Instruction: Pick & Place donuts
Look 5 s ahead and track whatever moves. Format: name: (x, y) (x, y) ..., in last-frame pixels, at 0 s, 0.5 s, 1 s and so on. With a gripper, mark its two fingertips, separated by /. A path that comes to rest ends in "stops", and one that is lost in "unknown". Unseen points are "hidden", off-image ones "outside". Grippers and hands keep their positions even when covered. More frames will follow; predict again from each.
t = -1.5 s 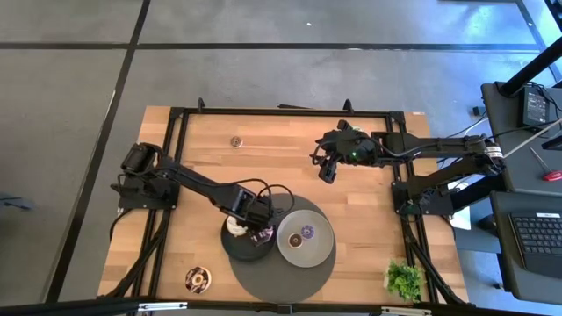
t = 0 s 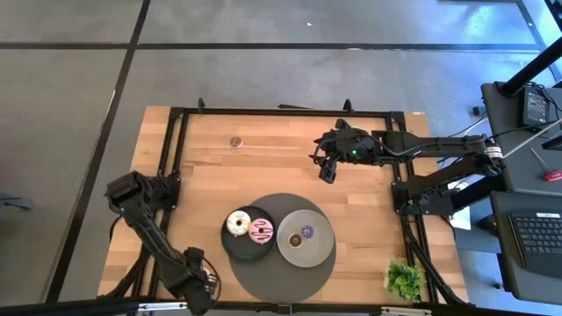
large chocolate striped donut: (199, 280) (218, 262) (237, 244) (244, 245) stops
robot's left gripper: (185, 278)/(194, 280) (190, 277)/(193, 278) (224, 246)/(225, 247) (237, 241)/(238, 242) (237, 244)/(237, 244) (236, 243)/(238, 244) (234, 241)/(241, 244) (242, 192)/(248, 194) (229, 137)/(235, 139) stops
robot's right gripper: (310, 155)/(315, 143) (309, 155)/(314, 142) (309, 155)/(314, 142) (311, 156)/(316, 143) (311, 156)/(316, 143) (311, 156)/(316, 143) (312, 157)/(317, 144) (311, 155)/(315, 142) (311, 144)/(318, 133) (313, 138)/(321, 129) (313, 138)/(321, 129)

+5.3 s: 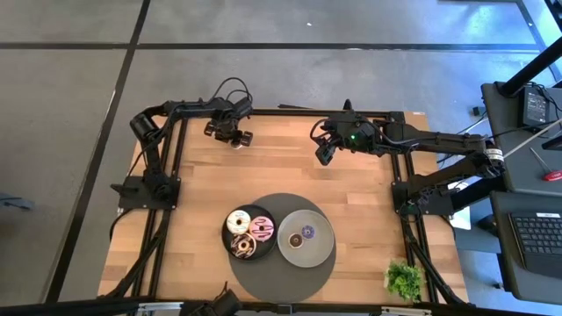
small brown donut: (236, 141) (236, 142) hidden hidden (296, 150) (299, 147) (300, 149) (300, 151) (300, 158) (306, 193) (314, 232)
robot's left gripper: (228, 145)/(234, 146) (232, 145)/(234, 145) (244, 137)/(244, 137) (285, 160)/(285, 161) (294, 151)/(294, 151) (296, 149)/(296, 149) (297, 150)/(297, 150) (297, 150)/(297, 150) (296, 150)/(299, 152) (285, 146)/(289, 151) (280, 159)/(284, 163)
robot's right gripper: (313, 138)/(321, 129) (313, 138)/(321, 129) (312, 146)/(319, 135) (311, 159)/(316, 147) (306, 156)/(313, 144) (301, 156)/(308, 144) (302, 154)/(306, 147) (305, 149)/(306, 147) (306, 148)/(306, 147) (309, 197)/(309, 197) (316, 227)/(317, 226)

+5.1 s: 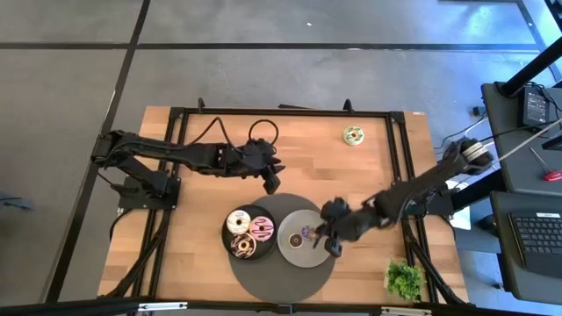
small brown donut: (314, 236) (312, 244) stops
robot's left gripper: (281, 161)/(284, 166) (282, 172)/(285, 177) (282, 173)/(285, 178) (281, 170)/(284, 175) (281, 171)/(284, 176) (280, 165)/(284, 170) (279, 160)/(283, 165) (278, 154)/(282, 159) (279, 149)/(282, 154) (278, 144)/(281, 149) (278, 142)/(281, 147)
robot's right gripper: (316, 231)/(316, 231) (311, 244)/(311, 244) (311, 246)/(312, 245) (311, 246)/(314, 241) (326, 215)/(330, 211) (345, 161)/(350, 159) (347, 145)/(351, 142) (344, 144)/(351, 141) (342, 143)/(351, 139) (345, 142)/(352, 139) (349, 142)/(351, 141)

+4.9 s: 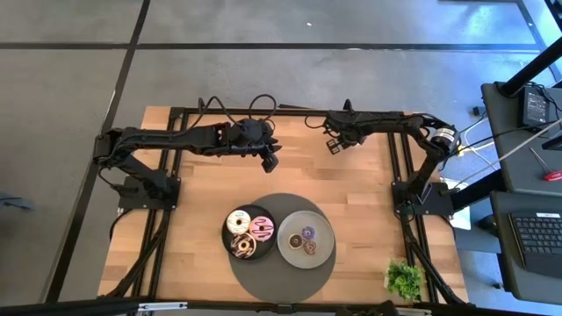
large green striped donut: (353, 135) hidden (290, 164) (278, 190) (278, 193) stops
robot's left gripper: (278, 142)/(281, 147) (276, 144)/(279, 149) (256, 154)/(258, 158) (257, 157)/(259, 162) (264, 168)/(267, 174) (264, 165)/(268, 169) (276, 171)/(279, 176) (280, 185)/(282, 190) (281, 185)/(282, 191) (279, 190)/(280, 195) (277, 190)/(278, 193)
robot's right gripper: (348, 142)/(351, 140) (343, 141)/(343, 141) (296, 167)/(296, 167) (284, 192)/(284, 192) (286, 197)/(285, 196) (287, 198)/(284, 189) (312, 186)/(309, 177) (318, 165)/(319, 155) (316, 166)/(317, 156) (313, 167)/(314, 157) (311, 166)/(312, 156)

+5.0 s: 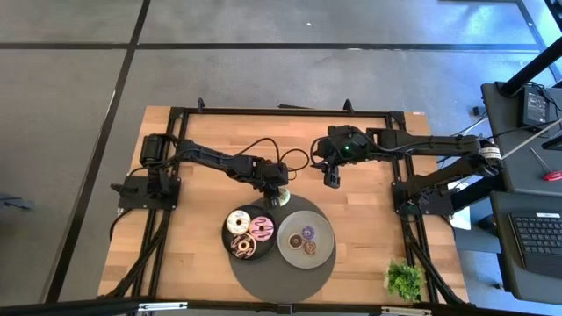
large green striped donut: (279, 197) (266, 189) (250, 228) (246, 230) stops
robot's left gripper: (277, 190)/(278, 193) (265, 183)/(265, 183) (250, 218)/(250, 218) (246, 223)/(246, 223) (246, 222)/(246, 225) (245, 219)/(246, 226) (256, 207)/(258, 215) (248, 180)/(249, 188) (232, 170)/(232, 176) (223, 164)/(224, 170) (223, 164)/(223, 169)
robot's right gripper: (311, 166)/(312, 156) (311, 166)/(312, 156) (309, 165)/(309, 155) (309, 165)/(309, 155) (309, 165)/(309, 155) (309, 165)/(310, 155) (319, 174)/(319, 163) (353, 204)/(348, 195) (358, 204)/(353, 195) (365, 201)/(360, 190) (368, 199)/(362, 188)

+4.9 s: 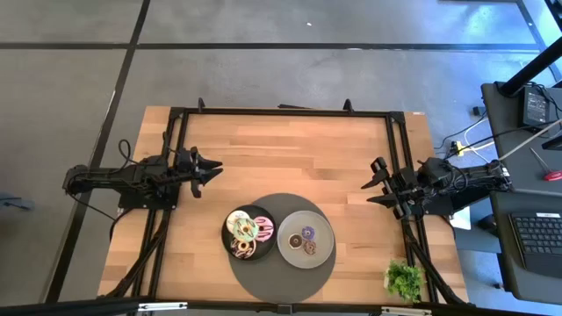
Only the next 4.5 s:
robot's right gripper: (367, 200)/(362, 189) (367, 198)/(362, 187) (365, 199)/(360, 188) (359, 198)/(355, 188) (350, 197)/(349, 188) (351, 199)/(349, 189) (351, 199)/(349, 189) (356, 198)/(353, 188) stops

